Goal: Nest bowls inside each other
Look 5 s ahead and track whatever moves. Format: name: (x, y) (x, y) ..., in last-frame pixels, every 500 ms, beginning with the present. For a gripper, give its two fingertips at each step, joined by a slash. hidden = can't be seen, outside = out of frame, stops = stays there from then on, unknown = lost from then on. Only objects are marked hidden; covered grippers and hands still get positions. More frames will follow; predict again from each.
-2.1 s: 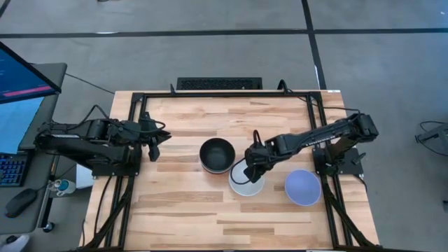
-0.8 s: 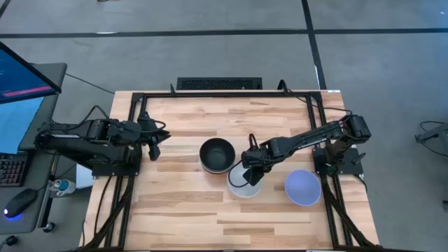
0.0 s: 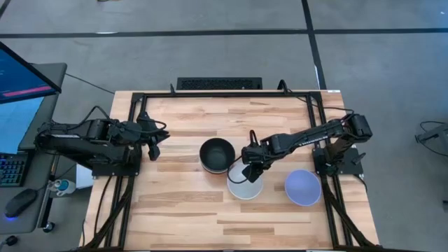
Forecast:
white bowl: (245, 181) (245, 180) (243, 177) (229, 164) (218, 153) (216, 151) (216, 152) (216, 153) (214, 152) (212, 151) (211, 151)
robot's right gripper: (254, 171)/(258, 167) (255, 169)/(256, 168) (254, 166)/(254, 166) (241, 150)/(241, 150) (228, 142)/(228, 142) (228, 140)/(229, 140) (225, 140)/(229, 137) (225, 141)/(226, 140) (222, 140)/(223, 139) (222, 139)/(223, 137) (215, 137)/(218, 134)

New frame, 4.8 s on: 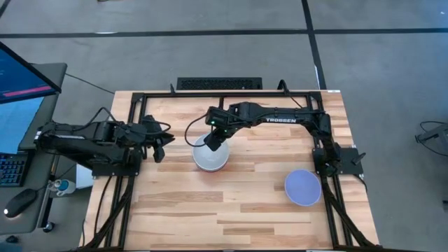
robot's left gripper: (174, 136)/(175, 139) (180, 138)/(181, 141) (180, 138)/(180, 140) (180, 138)/(180, 141) (180, 138)/(180, 140) (183, 138)/(183, 140) (190, 138)/(190, 140) stops
robot's right gripper: (216, 137)/(218, 135) (222, 136)/(227, 131) (241, 134)/(247, 127) (256, 147)/(260, 143) (297, 160)/(302, 158) (311, 171)/(315, 167) (306, 176)/(311, 173) (305, 175)/(311, 171) (302, 177)/(308, 173) (304, 172)/(310, 168) (314, 169)/(320, 165)

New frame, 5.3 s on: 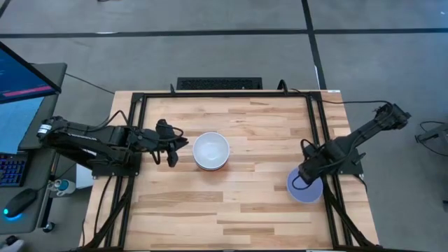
robot's right gripper: (314, 173)/(319, 169) (313, 175)/(318, 171) (310, 177)/(316, 173) (308, 174)/(313, 172) (310, 176)/(318, 172) (313, 179)/(320, 175) (310, 182)/(317, 178) (292, 193)/(299, 189) (284, 189)/(292, 186) (278, 191)/(286, 187) (279, 191)/(284, 188)

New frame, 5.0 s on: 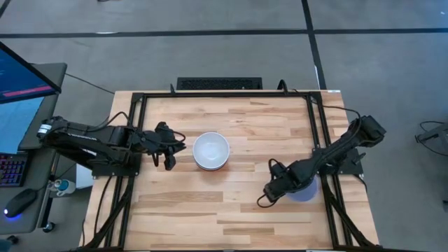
white bowl: (211, 150) (211, 150) (211, 150) (210, 150) (210, 151) (211, 151) (216, 152) (224, 148) (232, 144) stops
black bowl: (211, 153) (211, 153) (211, 153) (210, 153) (210, 153) (210, 153) hidden hidden (233, 145) stops
purple bowl: (300, 183) (290, 172) (263, 152) (239, 144) (224, 143) (212, 147) (216, 150) (224, 146) (232, 142) stops
robot's right gripper: (279, 191)/(284, 188) (276, 181)/(277, 180) (249, 163)/(249, 162) (228, 157)/(229, 157) (220, 156)/(220, 156) (206, 166)/(206, 166) (216, 165)/(216, 165) (221, 161)/(221, 161) (227, 157)/(227, 156) (224, 159)/(225, 156) (227, 158)/(231, 151)

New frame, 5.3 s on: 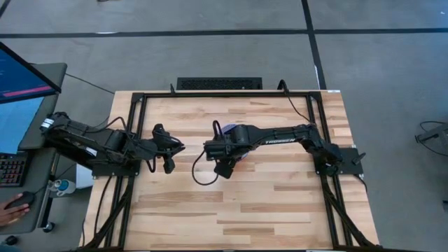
robot's left gripper: (184, 145)/(185, 147) (183, 142)/(184, 144) (144, 113)/(144, 116) (105, 127)/(103, 131) (144, 123)/(145, 126) (155, 118)/(156, 118) (167, 127)/(167, 127) (167, 126)/(168, 126) (168, 127)/(169, 127) (160, 119)/(161, 119) (144, 113)/(147, 113)
robot's right gripper: (228, 158)/(232, 151) (237, 132)/(241, 125) (292, 82)/(299, 77) (308, 99)/(314, 94) (291, 122)/(297, 117) (290, 116)/(295, 115) (296, 114)/(298, 115) (322, 96)/(327, 95) (328, 103)/(331, 104) (315, 112)/(320, 113) (320, 110)/(325, 110)

